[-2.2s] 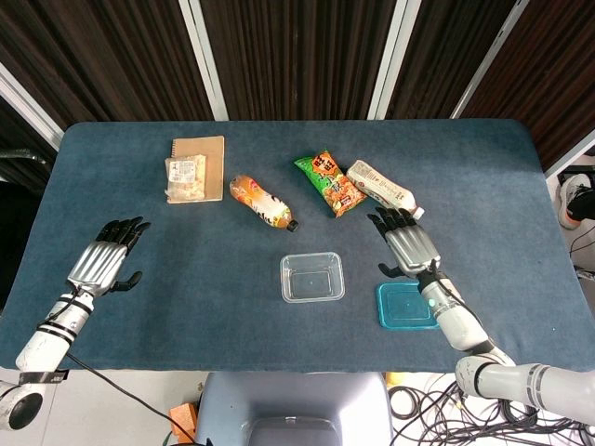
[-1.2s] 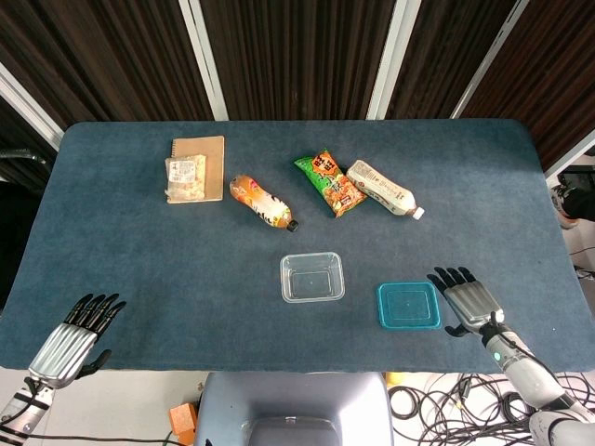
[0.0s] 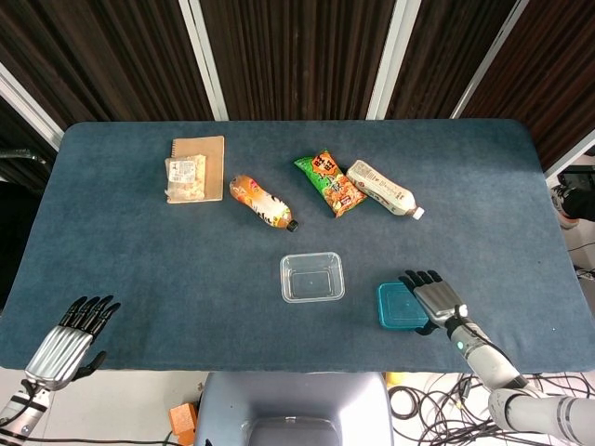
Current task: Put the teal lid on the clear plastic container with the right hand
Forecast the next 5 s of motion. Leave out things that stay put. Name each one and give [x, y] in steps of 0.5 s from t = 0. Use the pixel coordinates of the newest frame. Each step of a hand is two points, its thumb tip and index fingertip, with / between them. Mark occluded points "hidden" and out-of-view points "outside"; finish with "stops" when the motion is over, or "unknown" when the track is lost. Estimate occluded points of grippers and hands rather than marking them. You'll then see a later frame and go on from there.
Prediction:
teal plastic lid: [408, 306] [409, 305] [408, 304] [406, 300] [388, 287] [340, 269] [321, 274] [313, 275] [309, 277] stops
left robot hand: [105, 351]/[120, 303] [102, 351]/[116, 302] [99, 351]/[113, 302] [98, 351]/[111, 302] [98, 350]/[111, 301] [99, 348]/[111, 299] [94, 346]/[106, 297] [91, 346]/[103, 296] [89, 346]/[101, 296] stops
right robot hand: [416, 330]/[399, 277] [412, 332]/[396, 278] [411, 331]/[395, 277] [409, 326]/[394, 273] [390, 314]/[376, 260] [344, 298]/[329, 241] [325, 302]/[311, 246] [318, 302]/[304, 247] [314, 303]/[301, 249] [314, 306]/[299, 253] [315, 307]/[299, 253]

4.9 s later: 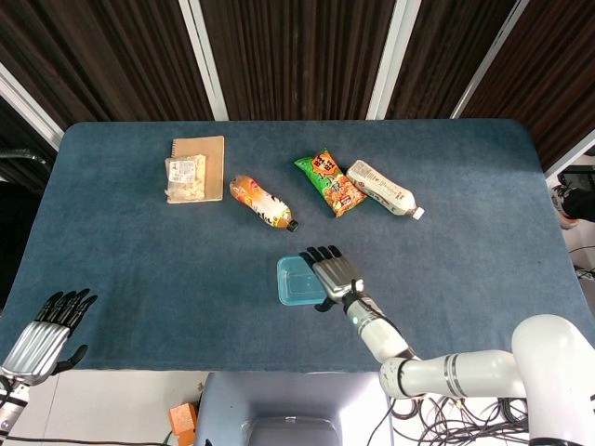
left robot hand: [86, 345]/[97, 295] [84, 344]/[94, 295] [81, 343]/[90, 293] [80, 342]/[89, 292] [80, 342]/[89, 292] [81, 342]/[90, 293] [82, 343]/[92, 294] [81, 343]/[91, 294] [81, 342]/[91, 293] [80, 341]/[89, 292] [71, 339]/[76, 289]
right robot hand: [314, 307]/[299, 254] [316, 307]/[297, 253] [306, 285]/[293, 262] [305, 282]/[293, 262] [307, 284]/[294, 264] [310, 294]/[296, 278] [315, 309]/[301, 294] [316, 314]/[300, 299] [316, 314]/[300, 299] [317, 312]/[299, 297] [343, 308]/[325, 282]

